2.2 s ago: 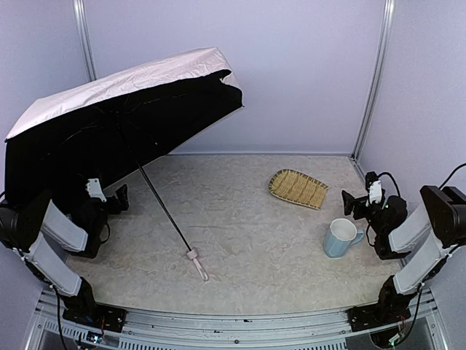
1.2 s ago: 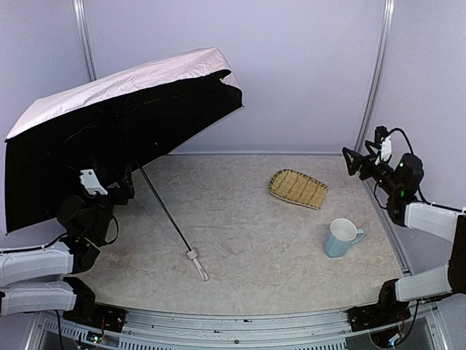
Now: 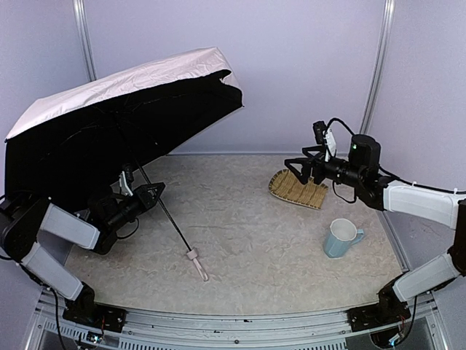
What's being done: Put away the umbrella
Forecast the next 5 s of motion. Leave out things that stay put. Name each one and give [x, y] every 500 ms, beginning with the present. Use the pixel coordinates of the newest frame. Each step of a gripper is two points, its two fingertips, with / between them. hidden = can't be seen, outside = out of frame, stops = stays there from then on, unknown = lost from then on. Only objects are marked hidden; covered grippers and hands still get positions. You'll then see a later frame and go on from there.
pink and black folding umbrella: [113, 131] [132, 110] [163, 89] [192, 94] [202, 91] [206, 81] [222, 74] [234, 75] [236, 78] [235, 80] [231, 84]
robot's left gripper: [160, 186]/[163, 184] [185, 178]/[186, 177] [211, 175]/[212, 175] [218, 180]/[219, 181] [222, 183]/[223, 184] [220, 191]/[226, 194] [228, 198]/[228, 199] [231, 196]/[232, 197] [236, 201]/[237, 202] [235, 200]/[237, 201] [235, 198]/[236, 198]
robot's right gripper: [285, 162]/[303, 151] [261, 161]/[276, 150] [219, 108]/[226, 107] [202, 96]/[210, 101] [198, 112]/[198, 113] [211, 102]/[212, 103] [221, 92]/[223, 96] [231, 85]/[235, 93] [241, 88]/[244, 97] [239, 93]/[240, 96] [237, 90]/[248, 96]

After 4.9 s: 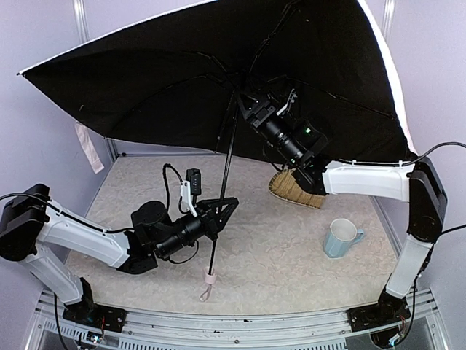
pink and black folding umbrella: [233, 83] [226, 87] [223, 91] [220, 95] [220, 98] [223, 111] [237, 148] [253, 152] [286, 133] [283, 151] [267, 175]
robot's left gripper: [235, 200]/[236, 200] [229, 191]/[231, 191] [226, 187]/[228, 188] [226, 187]/[228, 187] [226, 188]/[227, 189] [225, 187]/[227, 187] [229, 189]/[231, 190] [209, 179]/[220, 189] [145, 187]/[160, 185] [89, 133]/[103, 121] [168, 114]/[186, 117]
robot's right gripper: [239, 90]/[244, 98] [235, 86]/[257, 87] [220, 97]/[246, 95] [223, 86]/[237, 86] [223, 91]/[236, 90] [219, 90]/[225, 90] [222, 94]/[228, 92] [236, 87]/[241, 85] [300, 38]/[305, 39] [274, 75]/[279, 72] [228, 112]/[232, 109]

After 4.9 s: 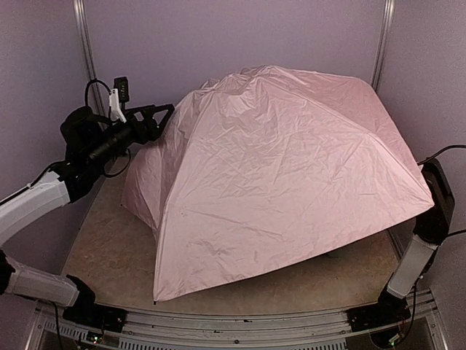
pink and black folding umbrella: [268, 176] [261, 167] [248, 156] [239, 181] [235, 179] [230, 177] [228, 169] [245, 155] [248, 127] [220, 159] [223, 213]
robot's left gripper: [154, 106]/[171, 106] [165, 102]/[176, 104] [153, 47]/[167, 49] [201, 156]/[213, 164] [188, 152]/[199, 159] [158, 120]/[178, 139] [136, 100]/[154, 121] [117, 89]/[144, 97] [96, 88]/[125, 90] [65, 85]/[91, 80] [140, 116]/[168, 123]
robot's right gripper: [236, 109]/[240, 106] [214, 100]/[217, 96] [207, 57]/[211, 53] [205, 150]/[208, 146] [203, 150]/[206, 145] [208, 131]/[211, 127] [205, 113]/[207, 110] [230, 109]/[233, 106] [227, 78]/[230, 76] [213, 124]/[215, 122] [217, 200]/[218, 197]

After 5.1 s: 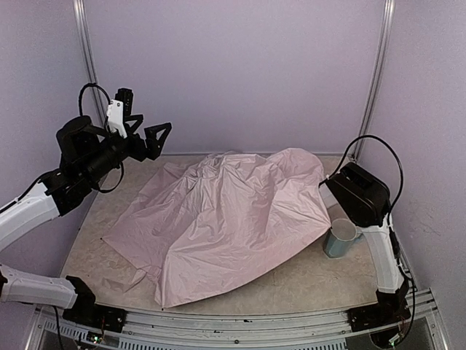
pink and black folding umbrella: [224, 222] [239, 179] [268, 122] [271, 97] [248, 139] [222, 196] [211, 219] [210, 219] [209, 221] [209, 224] [207, 235]
robot's left gripper: [142, 117]/[169, 125] [132, 118]/[158, 126] [127, 116]/[153, 125] [129, 124]/[156, 133] [136, 136]/[160, 148] [184, 174]/[199, 207] [194, 186]/[205, 209] [193, 187]/[204, 202] [191, 185]/[201, 196] [191, 191]/[201, 199] [196, 203]/[206, 211]
robot's right gripper: [217, 199]/[218, 196] [222, 141]/[224, 137] [251, 97]/[254, 93] [261, 62]/[264, 57] [216, 183]/[217, 178] [222, 232]/[223, 228] [223, 253]/[226, 230] [243, 246]/[249, 226] [239, 242]/[243, 229] [240, 247]/[241, 241] [242, 263]/[245, 247]

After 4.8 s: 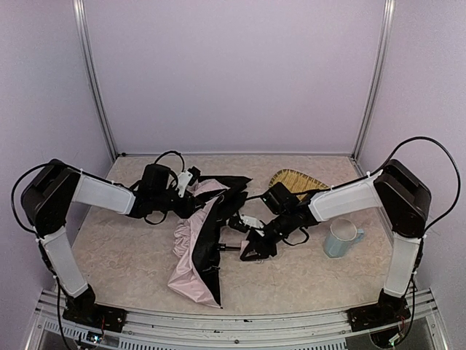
pink and black folding umbrella: [207, 235] [206, 236] [207, 236] [205, 233] [204, 225] [203, 219] [208, 220] [213, 220] [221, 215] [229, 208] [229, 208]
robot's left gripper: [194, 197]/[204, 205] [197, 204]/[206, 210] [197, 205]/[205, 211] [197, 206]/[205, 212] [196, 205]/[204, 210] [187, 206]/[200, 212] [165, 165]/[180, 172] [191, 223]/[197, 253] [200, 234]/[201, 248] [213, 233]/[213, 241] [214, 236]/[214, 242]
robot's right gripper: [241, 259]/[242, 252] [229, 259]/[234, 231] [211, 316]/[202, 287] [205, 290]/[205, 290] [207, 196]/[207, 196] [212, 219]/[212, 219] [223, 233]/[223, 233] [226, 232]/[226, 232] [228, 232]/[230, 229] [239, 240]/[243, 218] [230, 243]/[228, 222]

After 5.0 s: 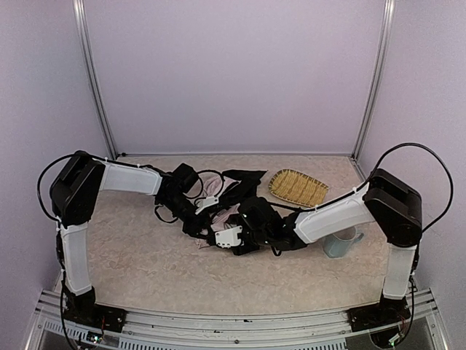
pink and black folding umbrella: [229, 208] [228, 208] [233, 214] [238, 223] [237, 220] [237, 216] [238, 214] [230, 212] [224, 203] [224, 193] [224, 196]
robot's left gripper: [214, 236]/[214, 242] [211, 232]/[211, 243] [192, 203]/[198, 228] [210, 231]/[208, 263] [212, 234]/[211, 250] [213, 230]/[213, 238] [213, 228]/[213, 236] [197, 228]/[198, 235] [200, 217]/[202, 224] [196, 199]/[199, 207] [198, 199]/[201, 208]
robot's right gripper: [230, 243]/[228, 222] [229, 240]/[228, 233] [233, 247]/[234, 241] [232, 252]/[232, 250] [230, 245]/[230, 244] [238, 228]/[243, 220] [290, 199]/[314, 190] [237, 221]/[252, 214] [249, 212]/[271, 196] [246, 209]/[256, 183] [227, 198]/[230, 185]

